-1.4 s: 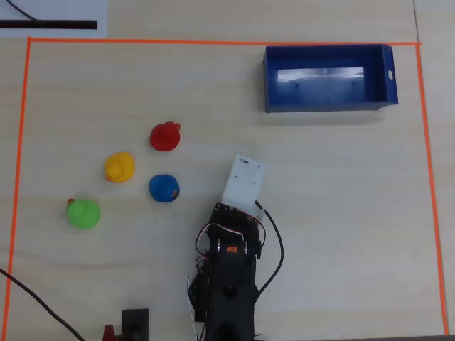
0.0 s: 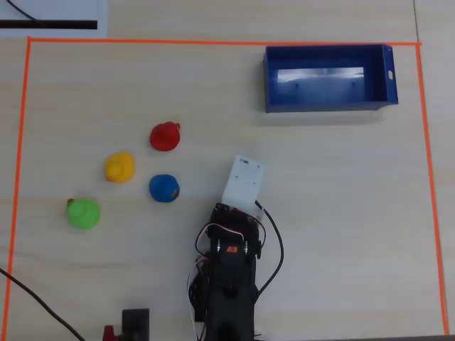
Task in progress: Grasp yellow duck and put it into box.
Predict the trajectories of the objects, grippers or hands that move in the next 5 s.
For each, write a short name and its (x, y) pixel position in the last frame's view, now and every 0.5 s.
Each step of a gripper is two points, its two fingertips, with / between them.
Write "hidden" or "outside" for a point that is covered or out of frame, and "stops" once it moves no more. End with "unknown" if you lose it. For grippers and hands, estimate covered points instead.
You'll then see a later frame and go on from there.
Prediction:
gripper: (232, 210)/(230, 210) (232, 210)/(230, 210) (232, 210)/(229, 209) (232, 209)/(222, 205) (221, 186)/(189, 174) (167, 192)/(132, 182) (144, 186)/(110, 175) (133, 184)/(100, 172) (129, 183)/(97, 171) (126, 181)/(95, 169) (128, 173)/(97, 161)

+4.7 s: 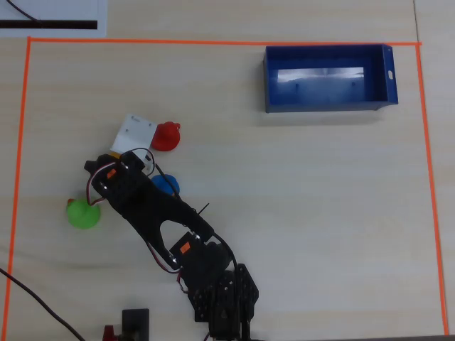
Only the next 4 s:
yellow rubber duck: (118, 166) (121, 160) hidden (279, 54) (282, 66) (286, 77) (290, 89) stops
gripper: (124, 179)/(93, 167) (129, 168)/(103, 158) (144, 158)/(138, 155) (280, 61)/(276, 56) (306, 82)/(302, 78) (304, 84)/(289, 66) (292, 88)/(271, 61) (227, 178)/(196, 163) (230, 202)/(204, 192)

